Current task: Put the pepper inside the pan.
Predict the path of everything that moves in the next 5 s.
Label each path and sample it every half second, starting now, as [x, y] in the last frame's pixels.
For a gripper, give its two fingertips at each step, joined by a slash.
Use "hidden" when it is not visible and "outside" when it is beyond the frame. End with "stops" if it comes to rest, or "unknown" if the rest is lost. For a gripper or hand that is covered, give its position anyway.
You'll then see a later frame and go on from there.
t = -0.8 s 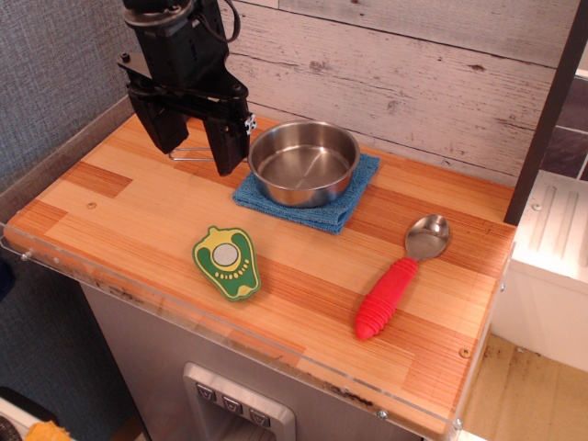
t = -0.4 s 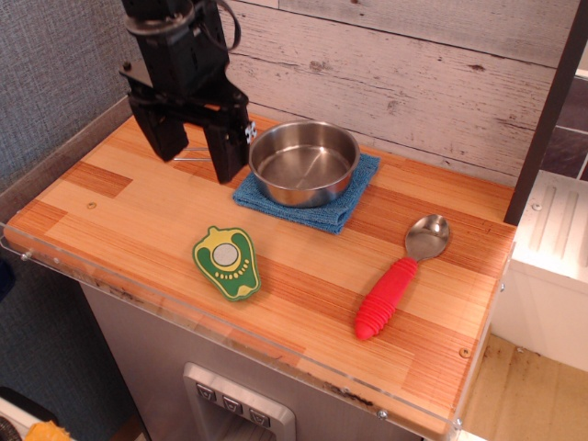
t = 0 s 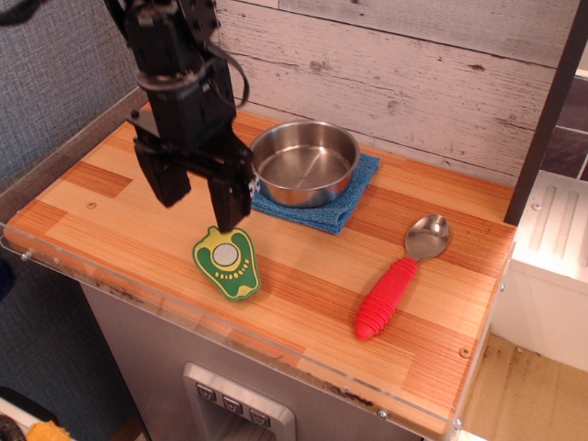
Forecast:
green toy pepper half: [228, 264] [228, 264] [229, 262] [232, 259] [235, 256] [242, 245] [269, 203] [296, 162] [303, 156] [304, 162] [303, 165]
black robot gripper: [175, 202]/[229, 230] [175, 233]/[230, 260] [179, 252]/[232, 278] [190, 255]/[236, 276] [201, 258]/[240, 274] [216, 253]/[249, 264] [244, 211]/[276, 222] [273, 170]/[302, 180] [273, 159]/[316, 172] [255, 141]/[308, 157] [240, 124]/[296, 141]

